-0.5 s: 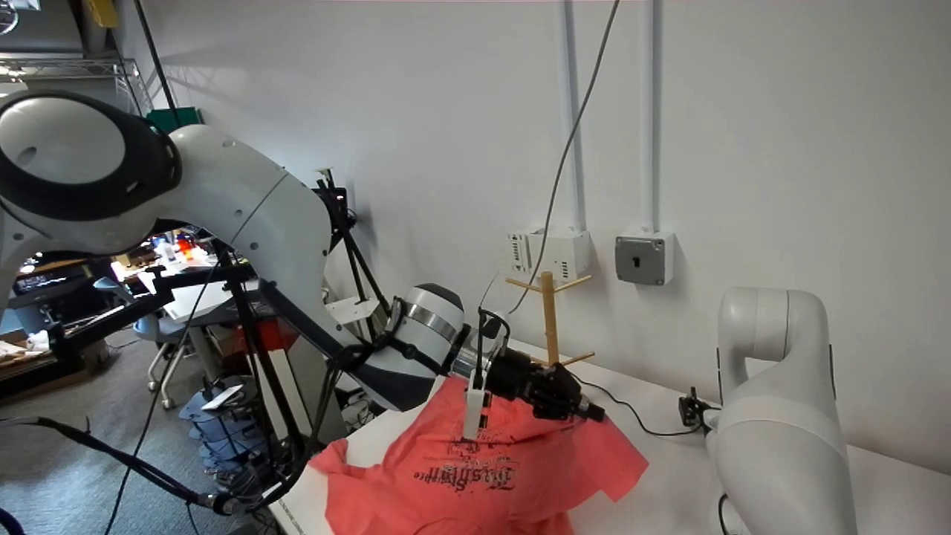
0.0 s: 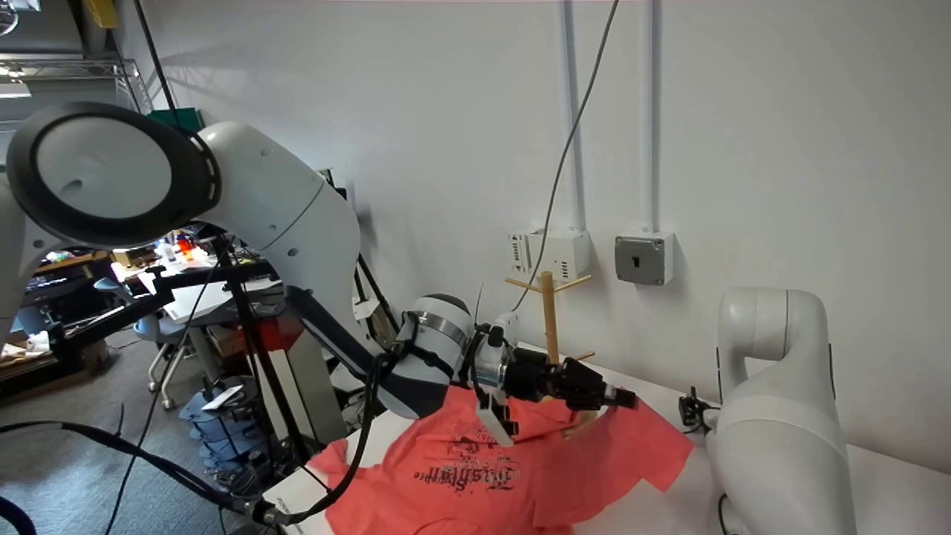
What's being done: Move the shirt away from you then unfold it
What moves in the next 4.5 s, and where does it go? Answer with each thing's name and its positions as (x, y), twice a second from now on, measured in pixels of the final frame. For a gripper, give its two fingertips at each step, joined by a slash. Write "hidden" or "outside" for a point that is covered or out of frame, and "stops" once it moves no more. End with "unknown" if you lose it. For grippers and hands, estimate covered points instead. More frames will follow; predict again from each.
gripper: (633, 400)/(633, 400) (647, 410)/(647, 417) (631, 414)/(632, 423) (630, 438)/(617, 429) (633, 447)/(615, 421) (577, 434)/(556, 402) (476, 447)/(459, 413) (428, 419)/(409, 390) (409, 405)/(389, 380) (399, 414)/(380, 387)

